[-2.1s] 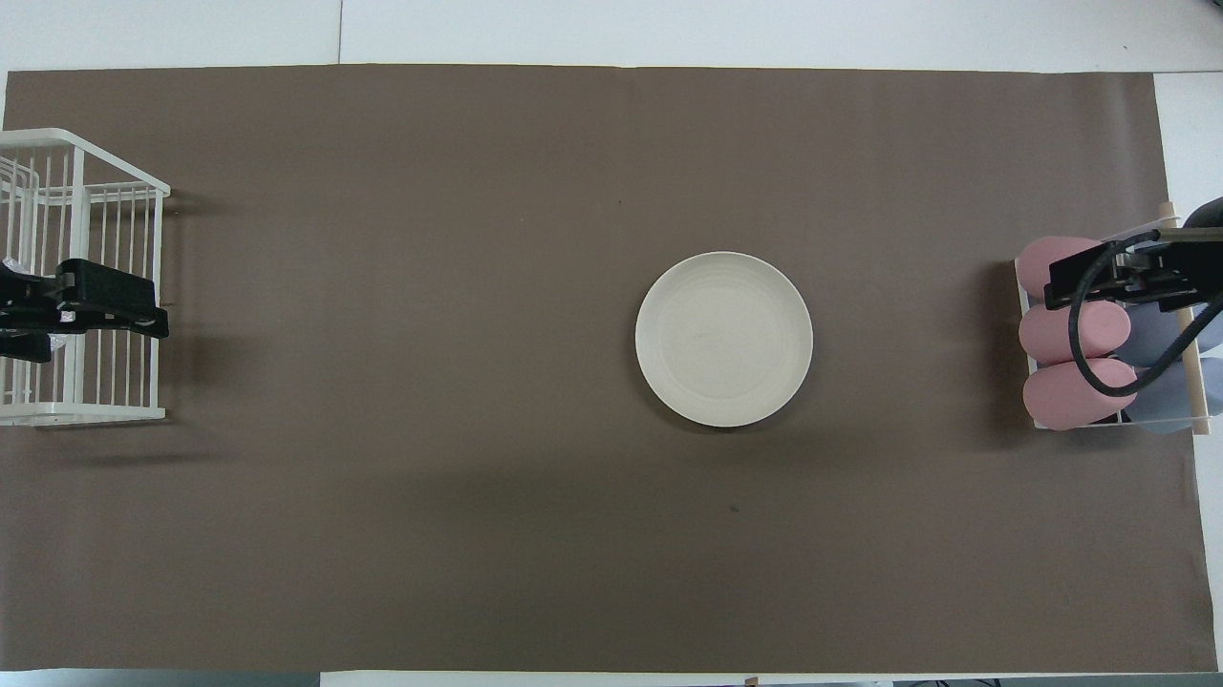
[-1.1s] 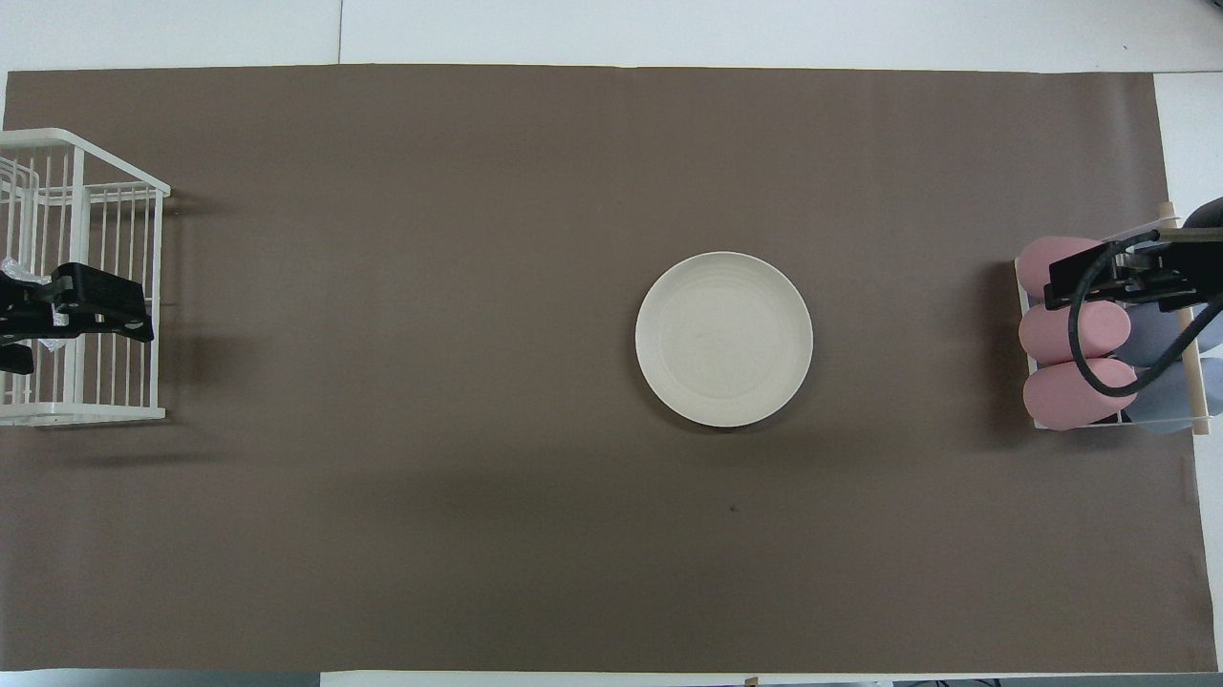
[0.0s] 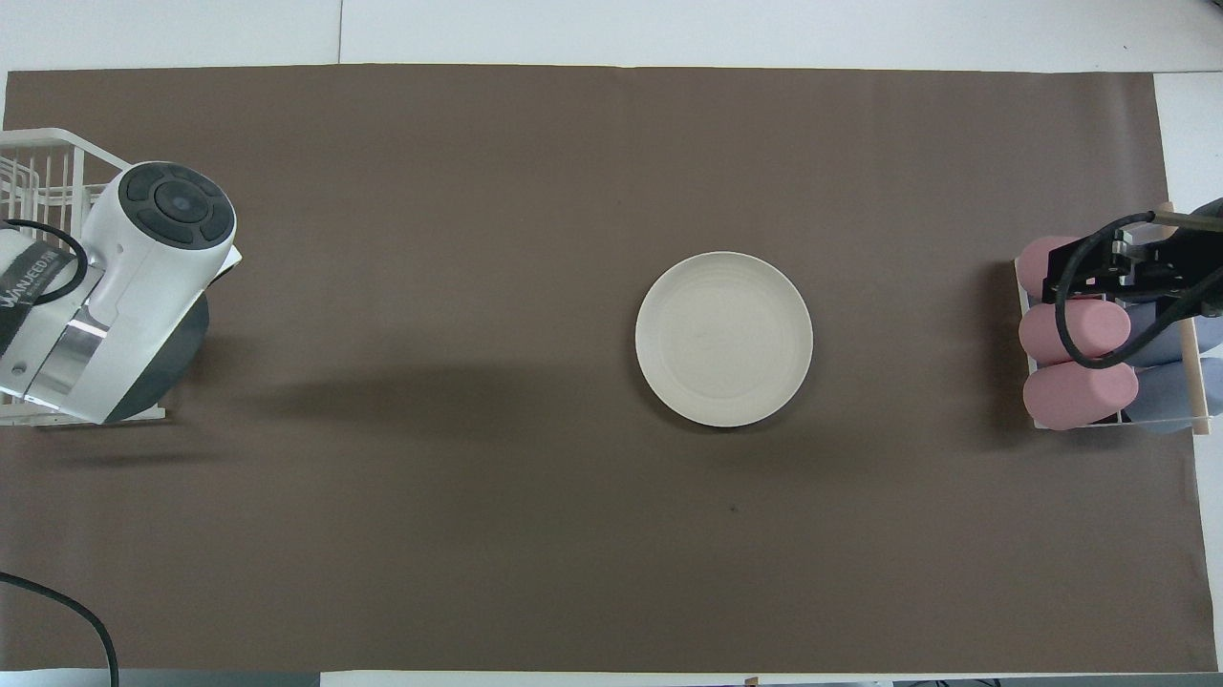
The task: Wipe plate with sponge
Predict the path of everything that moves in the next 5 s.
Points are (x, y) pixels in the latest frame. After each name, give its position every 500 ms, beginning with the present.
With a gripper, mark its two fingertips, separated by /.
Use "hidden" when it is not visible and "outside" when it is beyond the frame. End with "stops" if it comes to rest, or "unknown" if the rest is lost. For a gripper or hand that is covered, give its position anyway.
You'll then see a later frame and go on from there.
silver mesh sponge: hidden hidden hidden hidden hidden hidden (150, 310) (281, 307) (375, 325) (476, 353) (513, 378)
robot's left gripper: (153, 345)/(48, 337) (127, 333)/(23, 321) (108, 325)/(14, 310) (84, 321)/(33, 313) (57, 312)/(51, 311) (86, 298)/(81, 299) (183, 292)/(179, 293) (277, 288)/(274, 291) (370, 320)/(369, 323) (449, 346)/(449, 349) (494, 378)/(494, 382)
robot's right gripper: (1182, 301)/(1068, 284) (1178, 305)/(1065, 282) (1169, 320)/(1059, 282) (1134, 332)/(1030, 279) (1127, 348)/(1030, 282) (1127, 353)/(1034, 283) (1060, 371)/(987, 282) (941, 409)/(892, 306) (842, 453)/(805, 343) (764, 445)/(747, 331) (621, 479)/(609, 370)

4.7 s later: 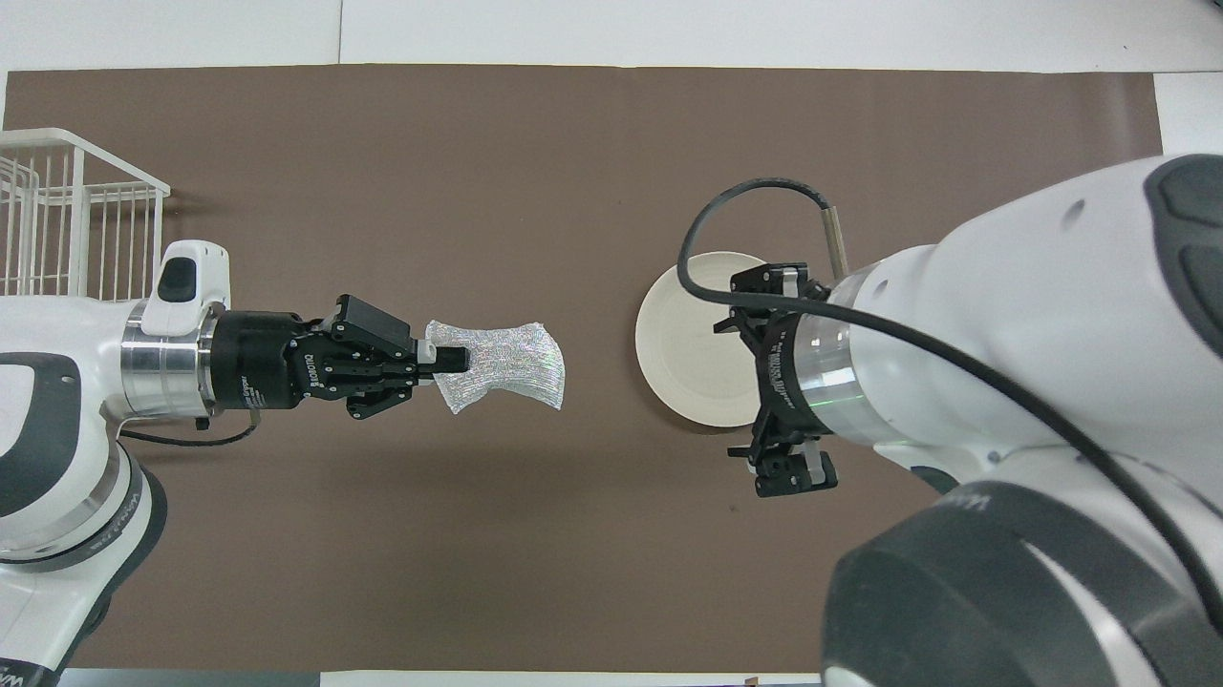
silver mesh sponge: (497, 365) (529, 391) (537, 402) (530, 415) (526, 422) (535, 418) (573, 395) (624, 370) (680, 352) (676, 365) (702, 363)
robot's left gripper: (475, 364)/(475, 368) (515, 392)/(515, 395) (511, 400)/(512, 402) (509, 411)/(509, 413) (504, 425)/(504, 426) (506, 426)/(507, 432) (483, 415)/(485, 450) (442, 433)/(413, 462) (361, 414)/(314, 442) (310, 401)/(244, 427) (249, 391)/(167, 412)
robot's right gripper: (678, 441)/(665, 338) (593, 499)/(581, 387) (589, 473)/(582, 370) (571, 444)/(568, 408) (567, 429)/(566, 424) (581, 416)/(581, 412) (629, 388)/(628, 384) (677, 343)/(676, 340) (719, 344)/(718, 342) (708, 361)/(706, 358) (751, 345)/(750, 342)

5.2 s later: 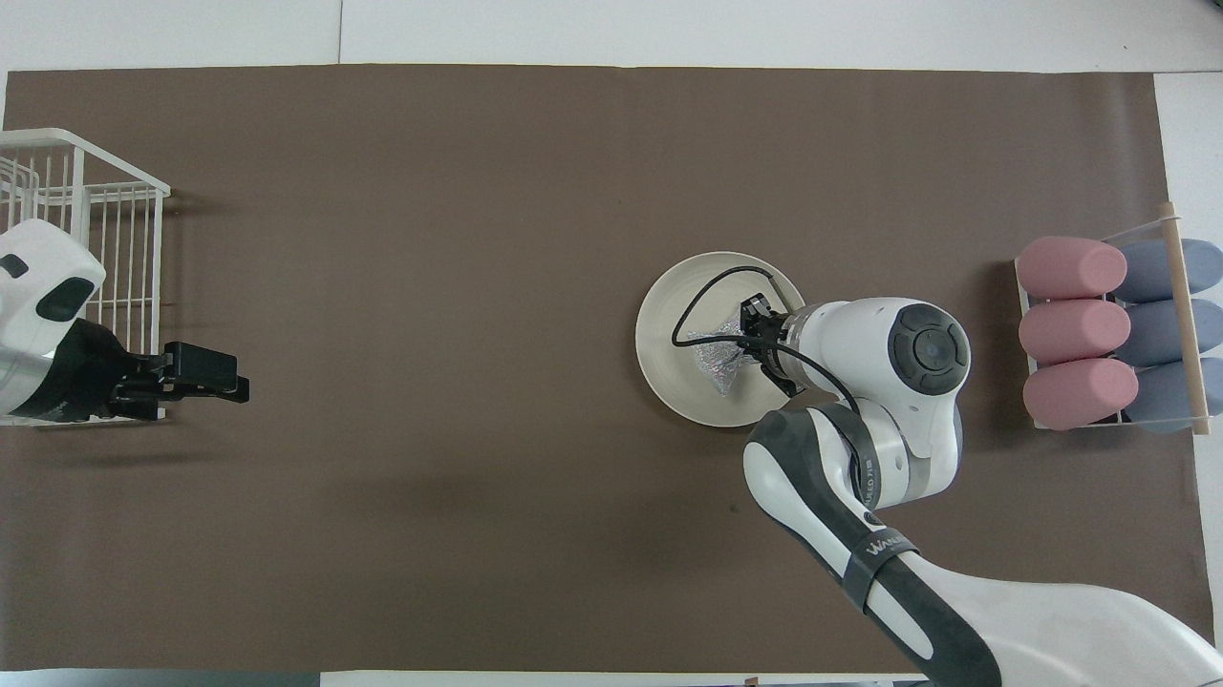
silver mesh sponge: (726, 355) (737, 351) (681, 370) (698, 362) (675, 373) (676, 373) (701, 383) (732, 406) (643, 390) (572, 395) (564, 381)
robot's left gripper: (220, 383)/(131, 401) (181, 342)/(78, 356) (172, 327)/(67, 341) (166, 308)/(61, 323) (157, 305)/(53, 322) (157, 305)/(53, 322) (159, 305)/(55, 322) (206, 311)/(128, 344) (295, 299)/(256, 356) (432, 297)/(416, 361) (486, 357)/(463, 399)
robot's right gripper: (770, 338)/(768, 336) (743, 350)/(742, 347) (699, 365)/(698, 362) (776, 331)/(775, 329) (695, 373)/(694, 370) (696, 364)/(695, 361) (754, 367)/(753, 363) (779, 404)/(778, 399) (692, 384)/(690, 380) (605, 404)/(604, 400) (607, 377)/(606, 373)

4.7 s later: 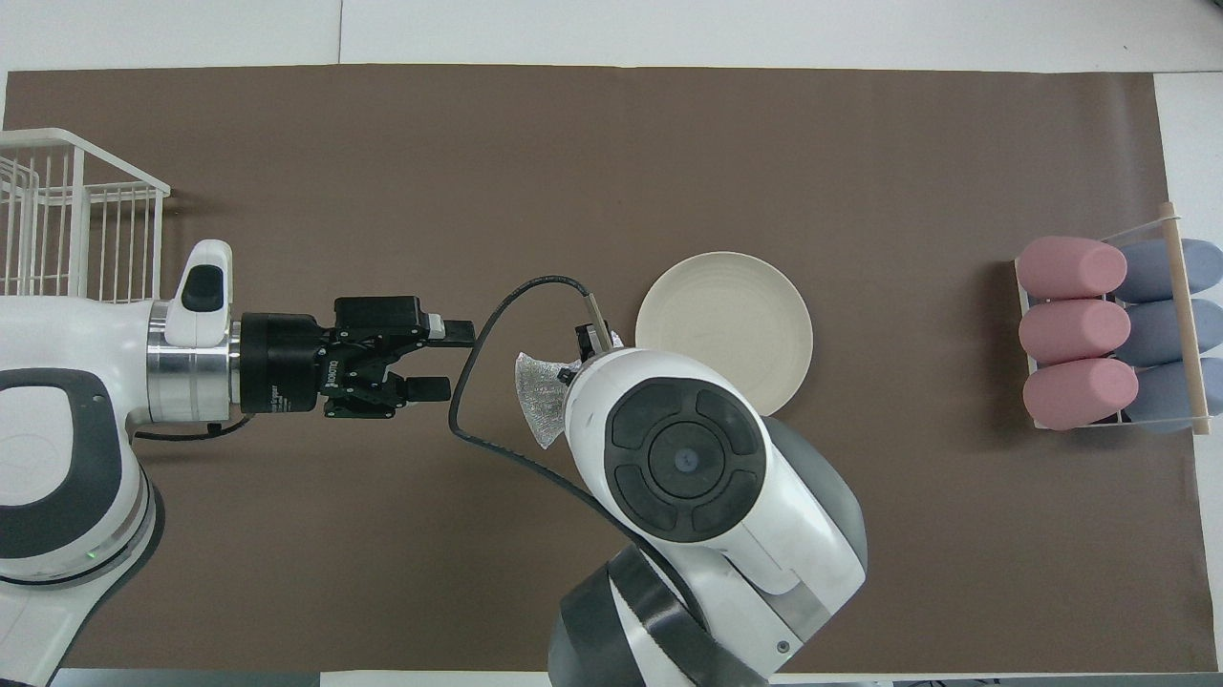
silver mesh sponge: (556, 395) (571, 370) (571, 372) (571, 372) (571, 372) (573, 371) (578, 365) (511, 366) (434, 367) (353, 373) (205, 375)
robot's left gripper: (472, 336)/(451, 386) (500, 352)/(478, 394) (548, 340)/(523, 383) (561, 351)/(547, 374) (566, 358)/(561, 367) (566, 357)/(564, 360) (547, 352)/(545, 356) (461, 353)/(459, 356) (409, 357)/(406, 359) (333, 359)/(328, 361) (192, 360)/(186, 362)
robot's right gripper: (604, 385)/(603, 381) (617, 367)/(616, 363) (616, 368)/(615, 364) (615, 368)/(614, 365) (617, 367)/(616, 364) (635, 363)/(629, 337) (784, 347)/(730, 267) (1010, 300)/(910, 274) (1092, 301)/(990, 296) (1094, 298)/(992, 300) (1073, 299)/(975, 301)

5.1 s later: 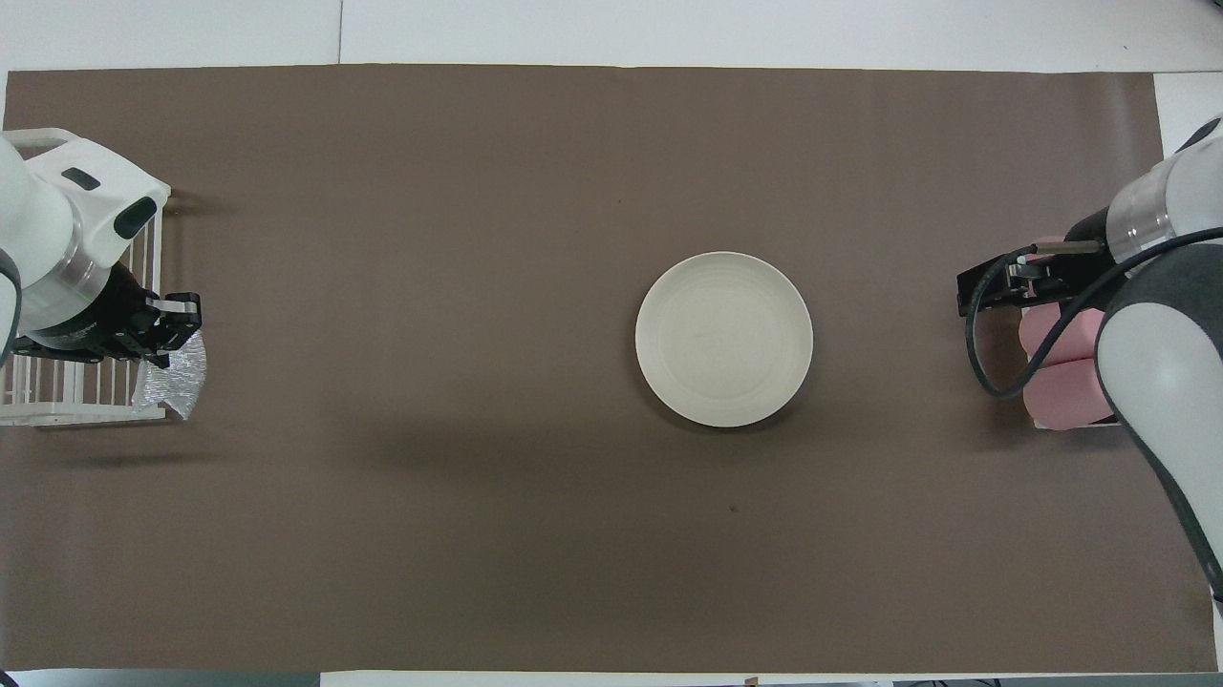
silver mesh sponge: (172, 374) (52, 366) hidden hidden hidden hidden hidden hidden hidden hidden hidden
robot's left gripper: (171, 359)/(164, 360) (21, 341)/(12, 342) outside outside (2, 332)/outside (42, 304)/(36, 304) (47, 301)/(40, 302) (61, 300)/(53, 300) (100, 297)/(18, 302) (130, 302)/(34, 314) (168, 295)/(72, 322)
robot's right gripper: (1076, 297)/(978, 299) (1093, 302)/(991, 305) (1126, 308)/(1023, 311) (1198, 301)/(1091, 308) (1193, 303)/(1086, 311) stops

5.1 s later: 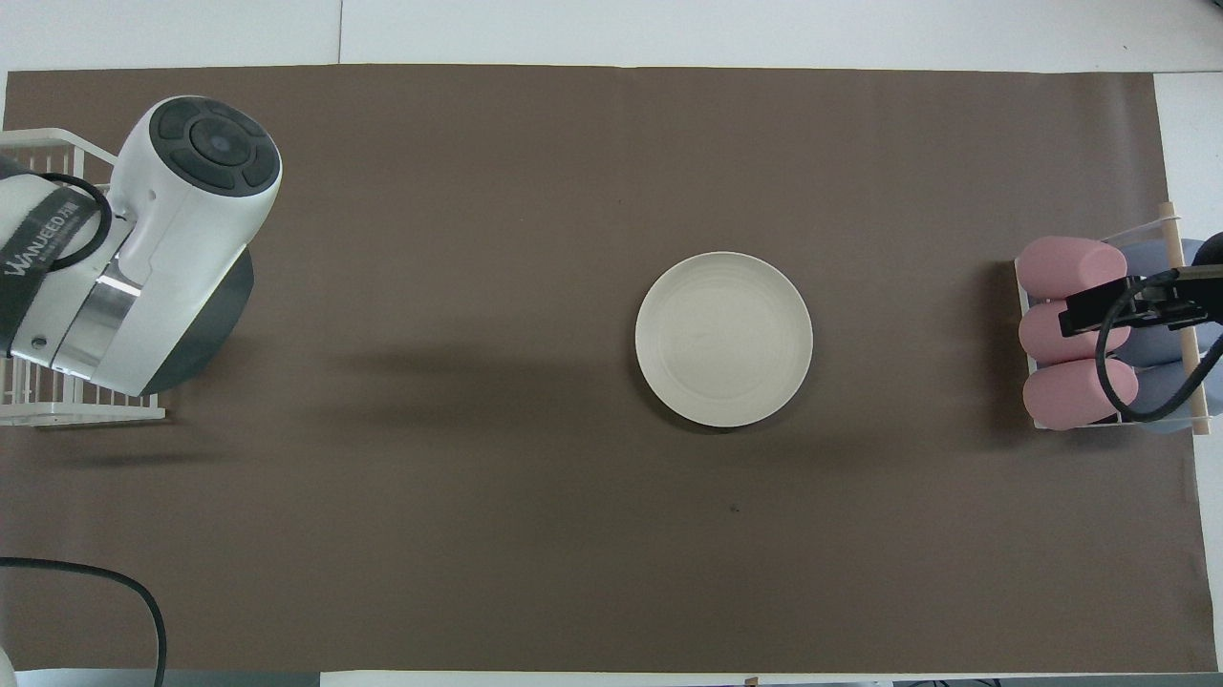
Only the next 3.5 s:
robot's left gripper: (177, 291)/(78, 323) (206, 279)/(104, 324) (206, 291)/(103, 336) (183, 343)/(74, 376) (172, 349)/(64, 366) (164, 332)/(53, 350) (179, 319)/(73, 339) (178, 305)/(75, 329)

